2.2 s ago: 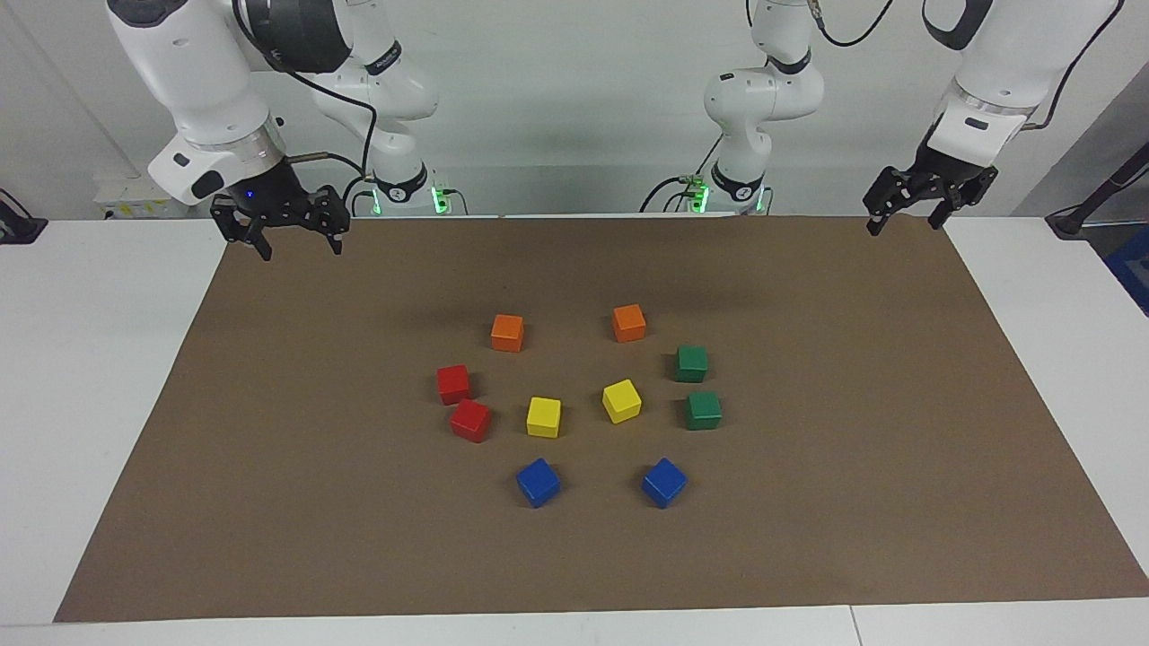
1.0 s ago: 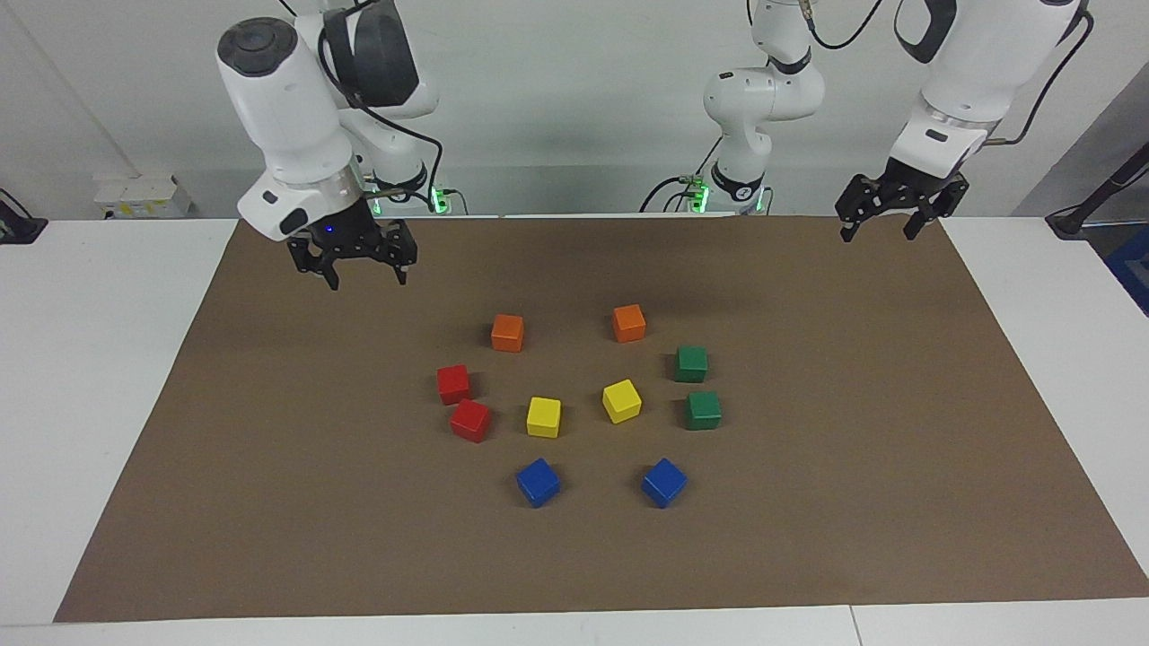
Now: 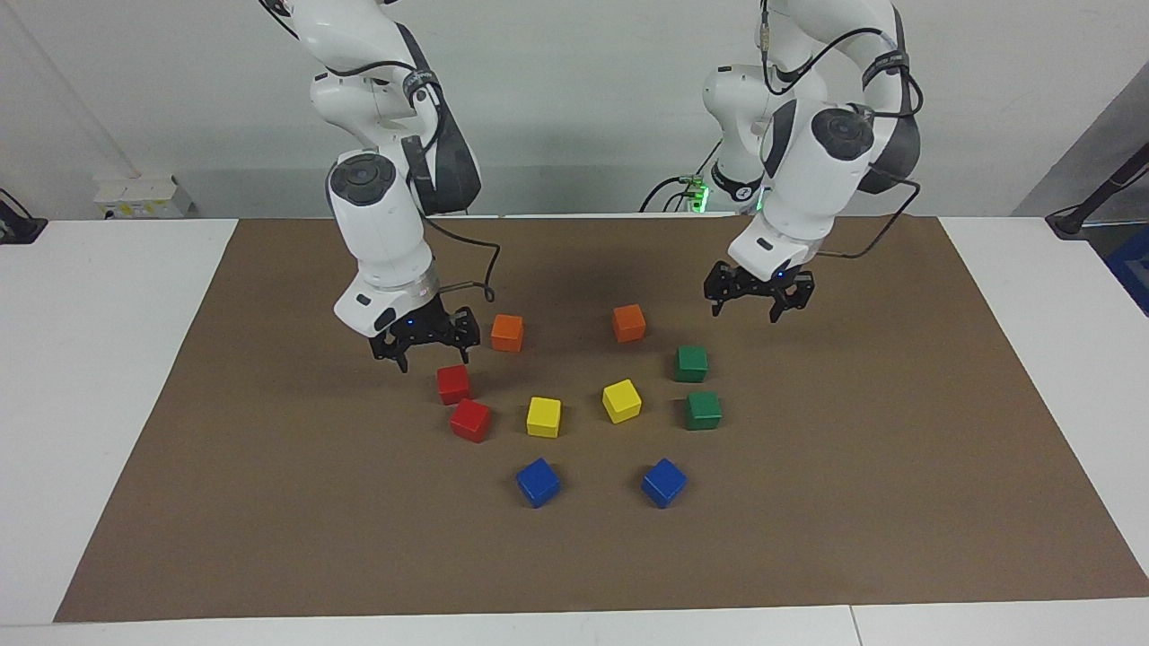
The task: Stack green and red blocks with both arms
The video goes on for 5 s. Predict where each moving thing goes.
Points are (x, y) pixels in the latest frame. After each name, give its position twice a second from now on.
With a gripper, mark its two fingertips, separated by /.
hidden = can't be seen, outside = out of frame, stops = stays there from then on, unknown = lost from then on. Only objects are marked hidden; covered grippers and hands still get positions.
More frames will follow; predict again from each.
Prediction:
red block: (454, 384) (454, 384) (454, 384) (454, 384) (450, 383) (429, 379) (409, 374) (379, 373) (331, 376) (283, 380) (289, 394)
green block: (691, 362) (691, 362) (691, 362) (691, 362) (704, 361) (770, 353) (836, 346) (878, 342) (875, 345) stops
robot's left gripper: (707, 326)/(759, 332) (691, 347)/(740, 351) (677, 358)/(724, 360) (667, 368)/(714, 370) (676, 371)/(704, 373) (699, 370)/(727, 370) (820, 351)/(849, 350) (865, 349)/(891, 347) (860, 354)/(885, 352) (858, 356)/(883, 353) (854, 353)/(898, 350)
robot's right gripper: (413, 373)/(467, 365) (419, 374)/(471, 366) (426, 377)/(477, 369) (425, 380)/(475, 372) (427, 383)/(476, 375) (430, 387)/(479, 378) (437, 389)/(466, 385) (325, 367)/(359, 362) (250, 373)/(284, 368) (264, 385)/(297, 380) (274, 396)/(305, 392)

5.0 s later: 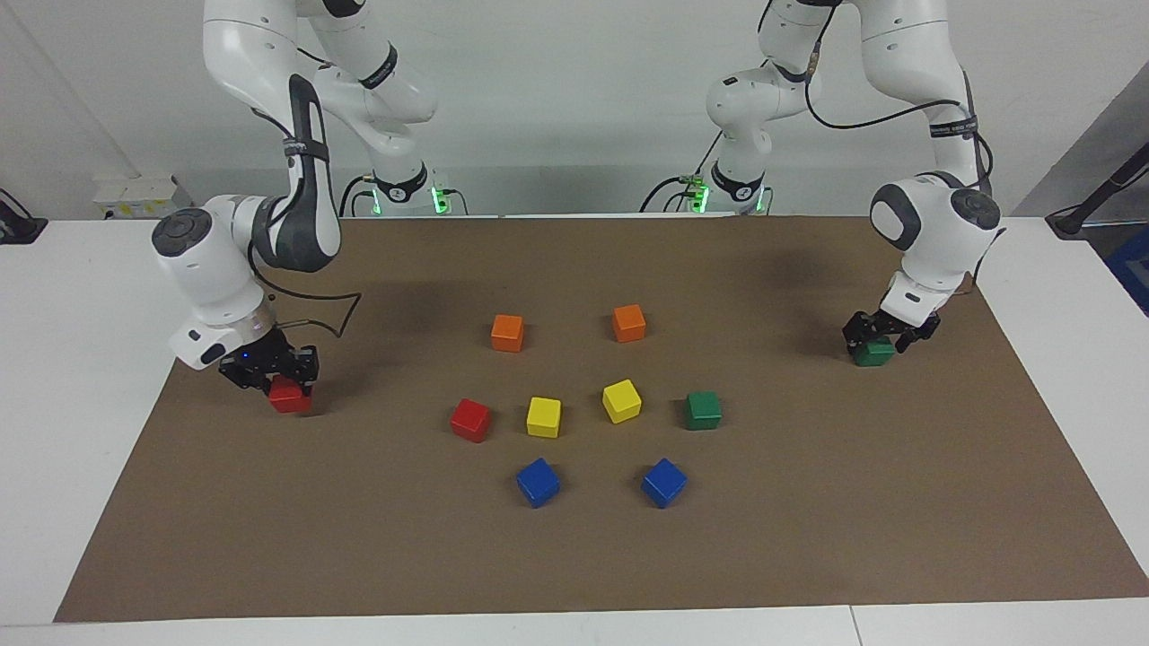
green block: (702, 411) (702, 411) (702, 411) (702, 411) (702, 411) (702, 411) (709, 410) (775, 390) (900, 349) (916, 340) (906, 338)
robot's left gripper: (854, 353)/(898, 350) (872, 350)/(924, 352) (764, 373)/(818, 378) (693, 400)/(745, 406) (686, 415)/(737, 419) (682, 419)/(730, 421) (694, 421)/(722, 422) (782, 392)/(812, 390) (891, 355)/(921, 355) stops
robot's right gripper: (274, 396)/(306, 393) (282, 401)/(313, 398) (284, 402)/(314, 398) (286, 404)/(316, 401) (282, 404)/(319, 400) (270, 375)/(325, 367) (343, 354)/(402, 349) (426, 391)/(485, 386) (430, 421)/(484, 423) (430, 416)/(479, 430) (439, 417)/(486, 434)

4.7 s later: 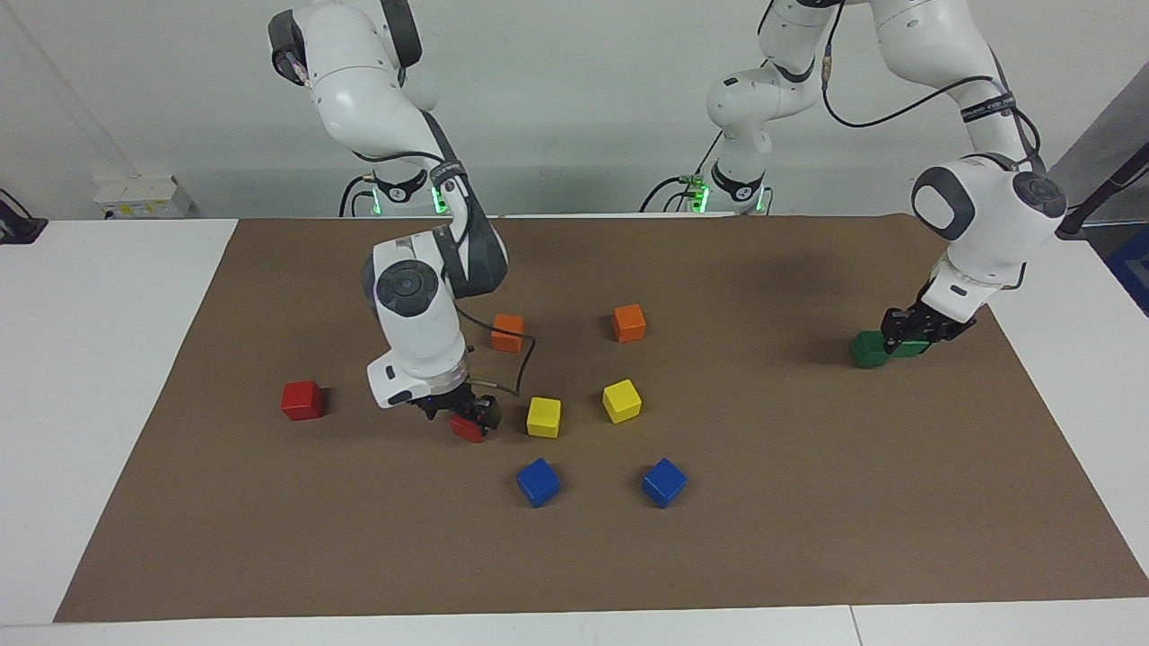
red block: (470, 420) (470, 420) (470, 420) (468, 416) (417, 391) (310, 377) (294, 383) stops
robot's left gripper: (891, 351)/(919, 350) (888, 349)/(915, 348) (881, 348)/(909, 348) (878, 349)/(905, 349) (878, 348)/(905, 348) (871, 344)/(918, 345) (907, 328)/(961, 331) (919, 306)/(973, 303) (912, 279)/(963, 270) (905, 235)/(957, 227) (889, 234)/(944, 227)
robot's right gripper: (434, 417)/(482, 432) (442, 416)/(489, 434) (449, 421)/(494, 437) (452, 417)/(480, 426) (366, 389)/(399, 393) (275, 382)/(308, 384) (268, 394)/(300, 394) (270, 396)/(303, 395) (268, 392)/(300, 390) (275, 393)/(307, 390) (278, 392)/(309, 389)

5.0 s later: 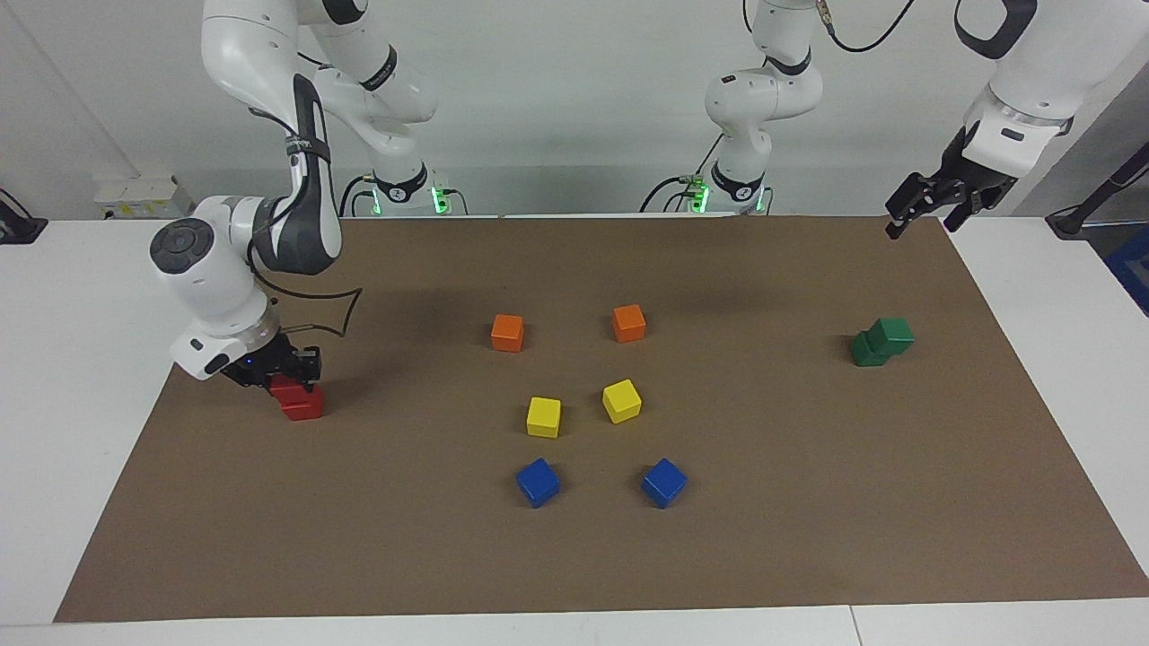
robot's right gripper: (278, 392)/(309, 389) (275, 392)/(307, 389) (271, 392)/(303, 389) (272, 392)/(304, 389) (274, 395)/(306, 391) (261, 393)/(316, 388) (248, 367)/(305, 361) (232, 313)/(296, 308) (250, 255)/(313, 251) (256, 214)/(321, 210) (247, 217)/(313, 214)

